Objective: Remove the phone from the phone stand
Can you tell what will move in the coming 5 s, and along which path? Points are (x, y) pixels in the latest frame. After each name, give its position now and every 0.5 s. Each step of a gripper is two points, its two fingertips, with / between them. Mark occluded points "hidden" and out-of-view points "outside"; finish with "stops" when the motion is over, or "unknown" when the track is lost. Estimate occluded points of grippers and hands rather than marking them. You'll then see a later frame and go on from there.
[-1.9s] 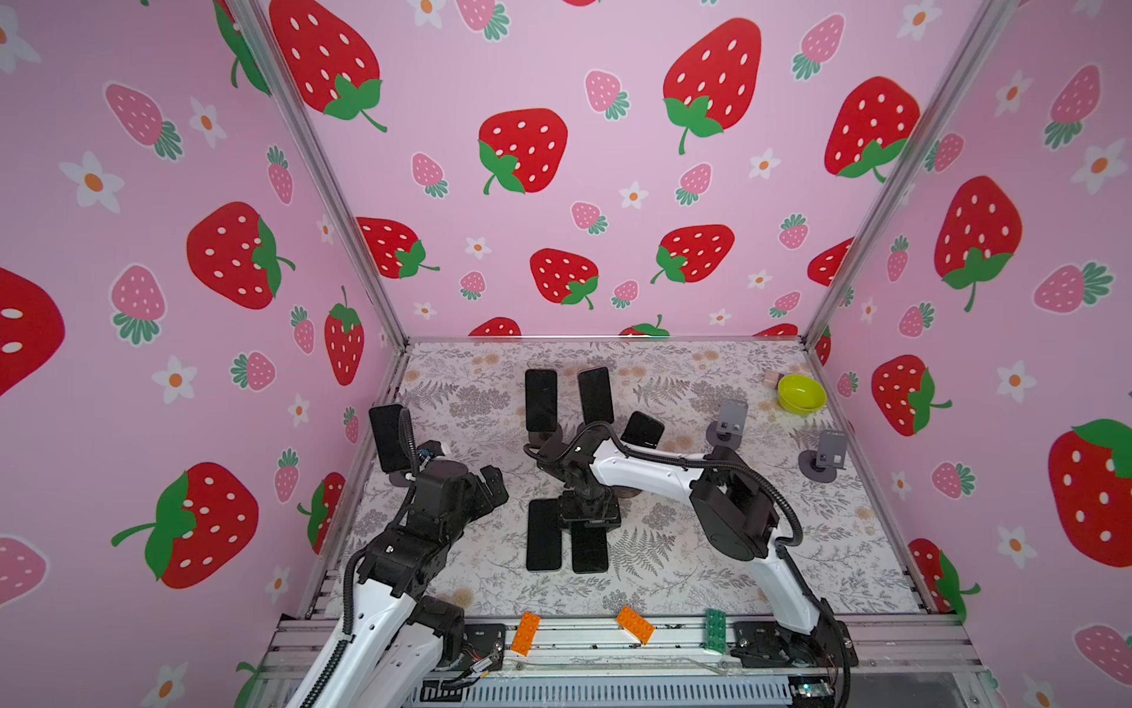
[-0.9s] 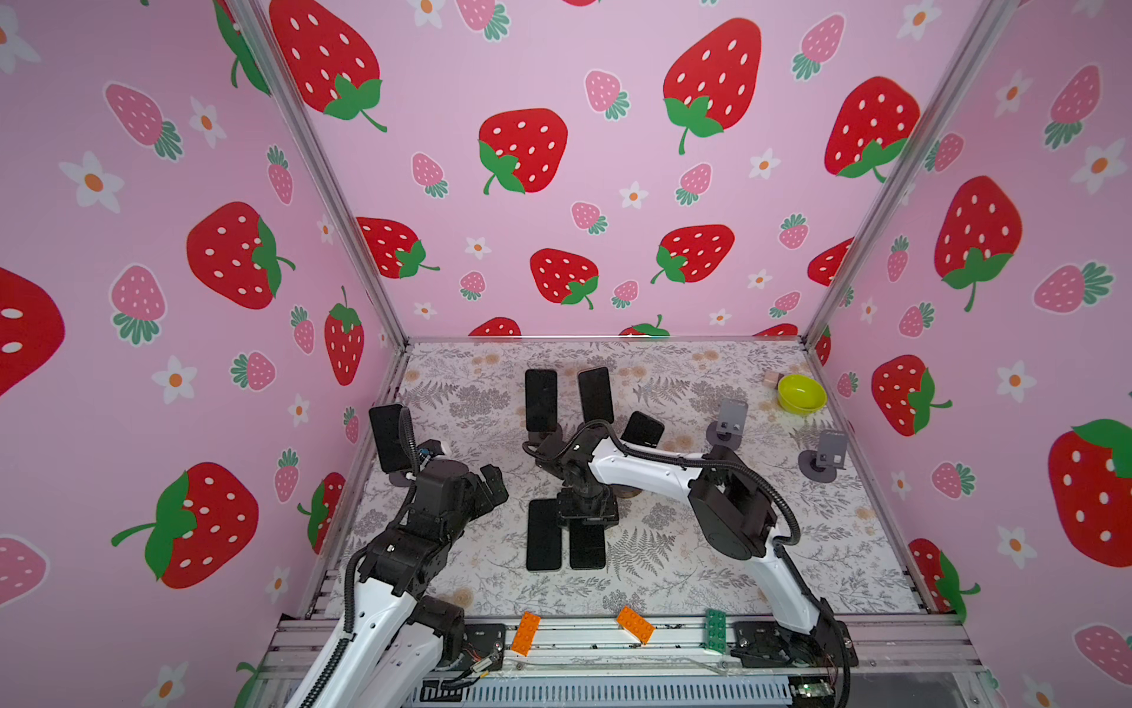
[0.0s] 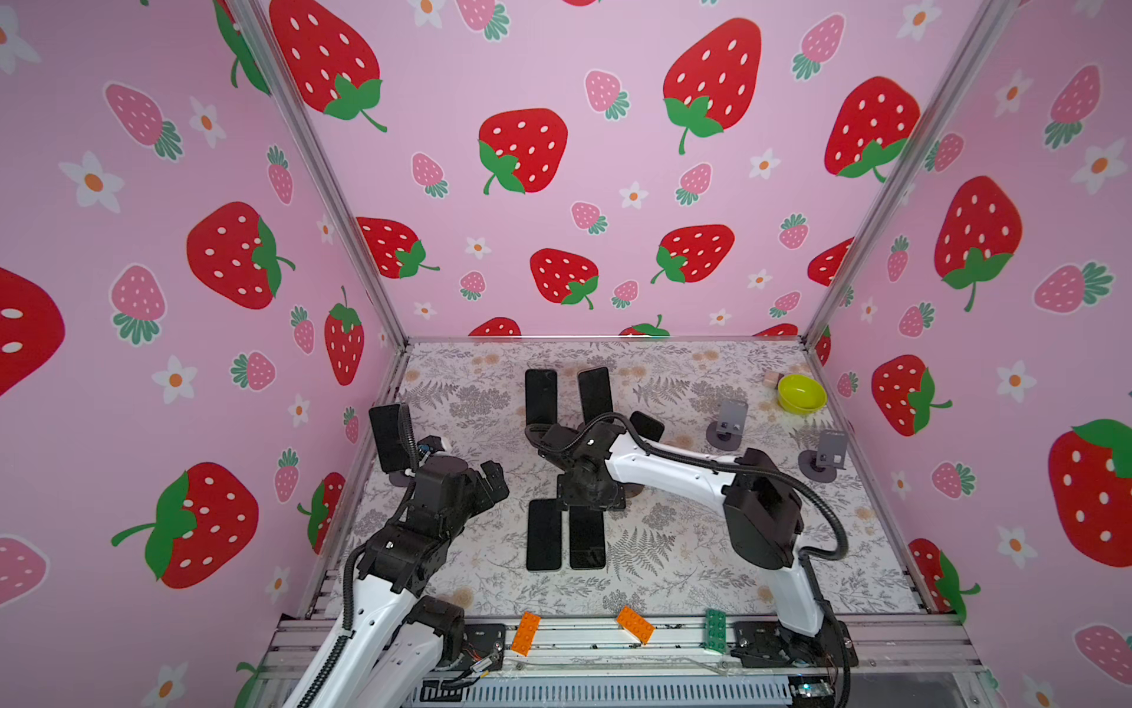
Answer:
robot's left gripper: (457, 488)/(499, 468) (505, 456)/(547, 447) (573, 427)/(615, 438) (619, 424)/(657, 444) (631, 414)/(670, 438) (635, 406)/(672, 428) (632, 409)/(668, 431) (630, 415)/(666, 436) (629, 418)/(664, 437) (625, 425)/(659, 444) (623, 430)/(657, 449)
robot's right gripper: (569, 506)/(608, 509) (616, 420)/(660, 435) (731, 371)/(768, 402) (750, 387)/(782, 418) (742, 396)/(774, 424) (740, 397)/(771, 425) (739, 399)/(769, 427) stops

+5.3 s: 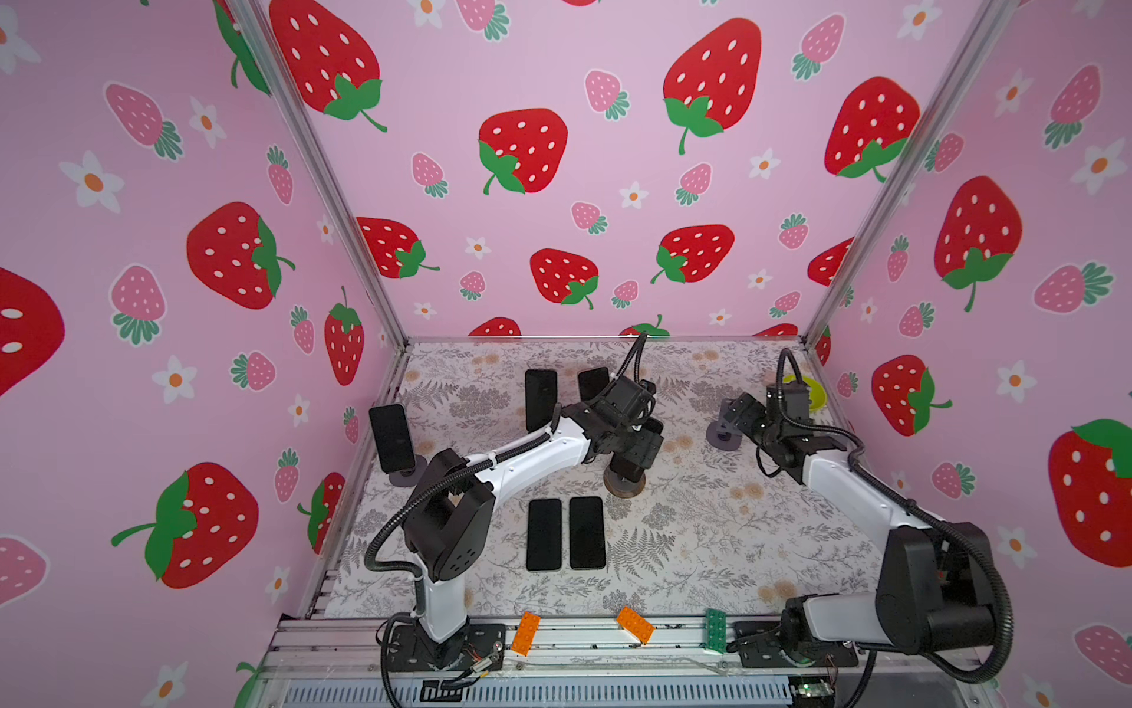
black phone: (635, 446) (635, 446) (636, 447) (638, 449) (640, 450) (640, 449) (637, 448) (634, 446) (630, 441) (608, 438) (608, 456)
robot's left gripper: (624, 432)/(657, 450) (625, 434)/(656, 451) (625, 429)/(656, 446) (625, 427)/(663, 447) (628, 432)/(662, 454) (627, 435)/(660, 456) (625, 441)/(655, 456) (625, 441)/(653, 455) (621, 438)/(649, 453) (601, 426)/(630, 439) (581, 435)/(611, 445)

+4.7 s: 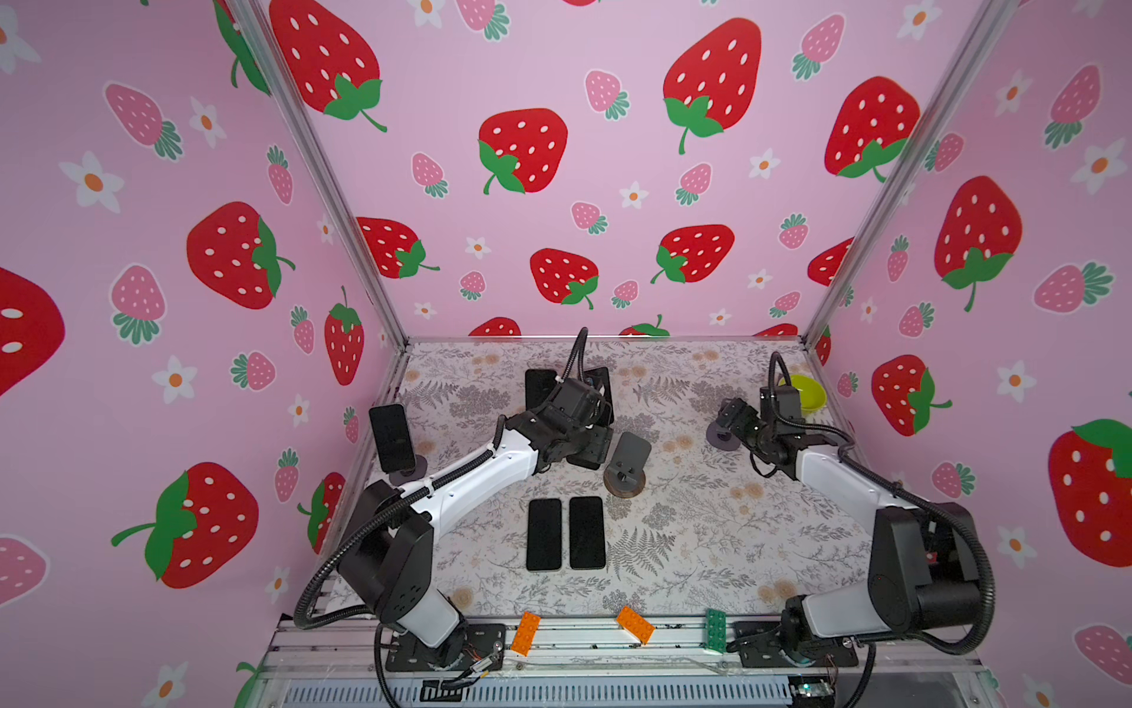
black phone: (592, 437) (618, 468) (654, 515) (662, 533) (658, 537) (654, 540) (651, 538) stops
robot's left gripper: (580, 430)/(609, 441) (603, 453)/(632, 468) (643, 511)/(670, 532) (657, 524)/(683, 545) (644, 530)/(669, 553) (641, 535)/(666, 557) stops
robot's right gripper: (722, 411)/(750, 438) (722, 411)/(751, 438) (725, 412)/(754, 440) (733, 418)/(763, 447) (734, 418)/(763, 447) (735, 418)/(764, 447) (737, 418)/(766, 447) (744, 413)/(773, 443) stops

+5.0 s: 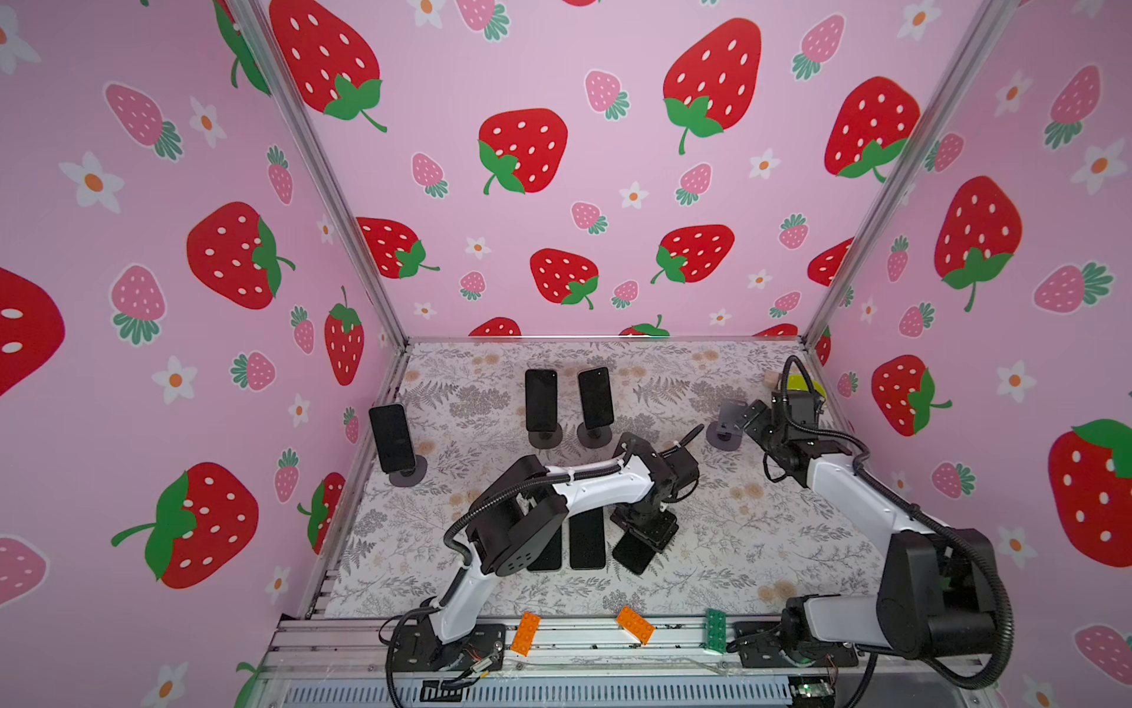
robot's left gripper: (632, 532)/(661, 551) (638, 530)/(673, 547) (598, 493)/(636, 514) (522, 475)/(566, 477) (520, 476)/(564, 478) (519, 477)/(564, 478) (515, 478)/(559, 479) (507, 471)/(552, 470) (494, 468)/(540, 463) (481, 439)/(530, 433) (415, 405)/(467, 392)
robot's right gripper: (747, 412)/(777, 444) (743, 432)/(774, 463) (673, 496)/(714, 520) (638, 523)/(683, 538) (632, 533)/(676, 546) (629, 535)/(673, 547) (627, 535)/(665, 537) (621, 534)/(657, 531) (614, 535)/(653, 529) (612, 487)/(657, 483) (635, 429)/(682, 423)

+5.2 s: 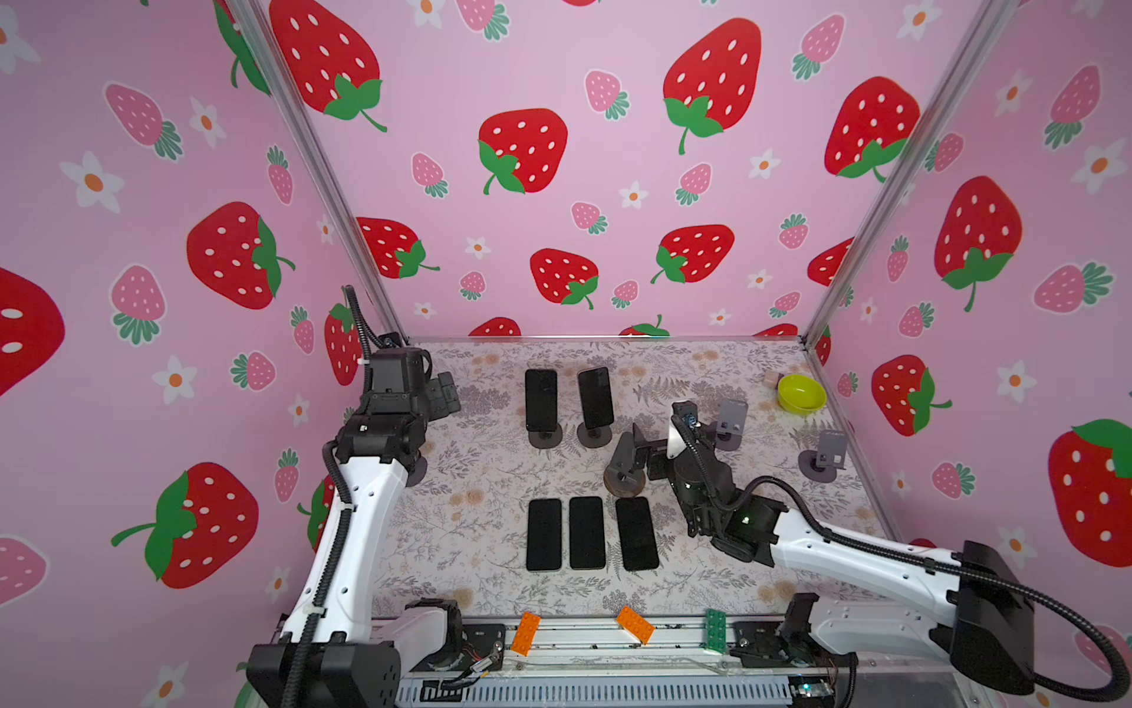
black phone: (393, 437) (393, 437) (393, 437) (393, 437) (393, 437) (393, 438) (393, 441) (387, 437) (412, 423) (458, 407) (555, 416)
robot's left gripper: (391, 399)/(443, 385) (362, 409)/(410, 396) (372, 416)/(415, 403) (369, 415)/(413, 405) (372, 421)/(411, 410) (374, 431)/(406, 421) (374, 433)/(406, 422) (366, 430)/(400, 418) (372, 414)/(407, 402) (443, 393)/(476, 390) (546, 392)/(577, 402)
robot's right gripper: (636, 425)/(683, 419) (648, 423)/(694, 419) (659, 437)/(701, 424) (655, 440)/(696, 425) (654, 440)/(695, 425) (656, 439)/(697, 425) (656, 438)/(698, 425) (657, 437)/(698, 425) (657, 437)/(698, 426) (661, 435)/(703, 429) (687, 421)/(728, 427)

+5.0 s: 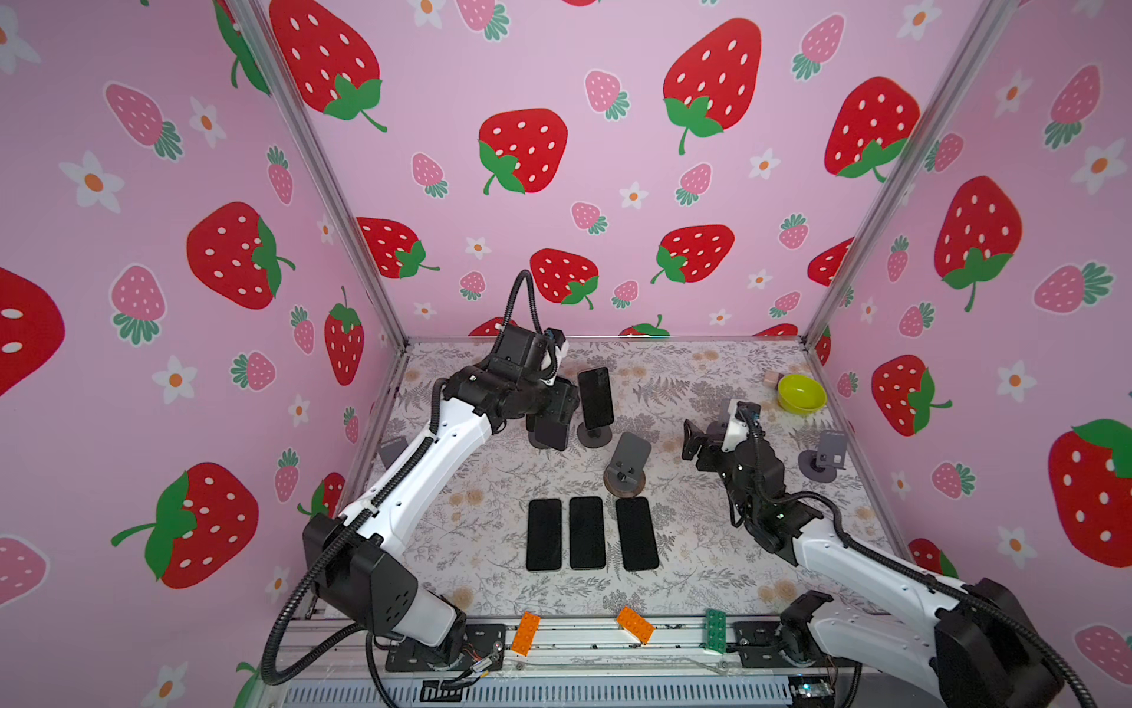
black phone: (555, 416) (639, 457) (684, 498) (704, 523) (702, 530) (696, 526) stops
robot's left gripper: (546, 392)/(577, 402) (636, 431)/(663, 453) (698, 473)/(719, 501) (714, 507)/(729, 539) stops
robot's right gripper: (687, 421)/(728, 427) (717, 417)/(757, 431) (773, 420)/(805, 448) (787, 435)/(815, 468) (790, 440)/(818, 473) stops

